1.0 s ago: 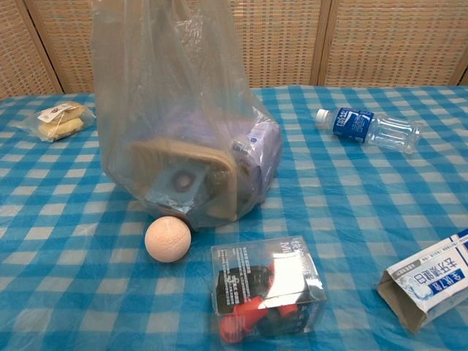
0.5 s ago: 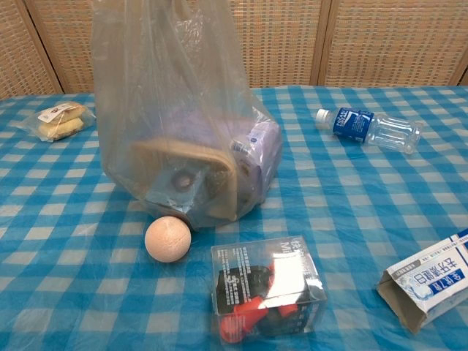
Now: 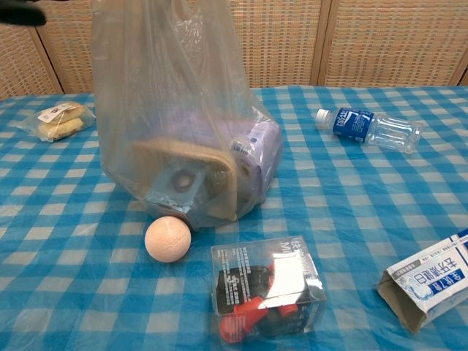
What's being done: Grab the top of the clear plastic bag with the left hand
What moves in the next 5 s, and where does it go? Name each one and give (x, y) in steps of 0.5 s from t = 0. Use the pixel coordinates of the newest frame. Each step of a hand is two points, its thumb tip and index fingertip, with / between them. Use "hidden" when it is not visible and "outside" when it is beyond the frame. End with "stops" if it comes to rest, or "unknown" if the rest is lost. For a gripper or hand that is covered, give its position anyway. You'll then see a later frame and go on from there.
clear plastic bag with groceries: (184, 117) (184, 117) (188, 118) (187, 118) (190, 120) (198, 121) (205, 123) (211, 122) (214, 123) (216, 115) (218, 105)
left black robot hand: (4, 0)/(48, 0) (121, 0)/(172, 0) (150, 0)/(201, 0) (157, 0)/(208, 0) (175, 0)/(227, 0) (219, 0)/(270, 0) (255, 0)/(306, 0) (276, 0)/(331, 0) (279, 0)/(328, 0) (271, 0)/(303, 0) outside

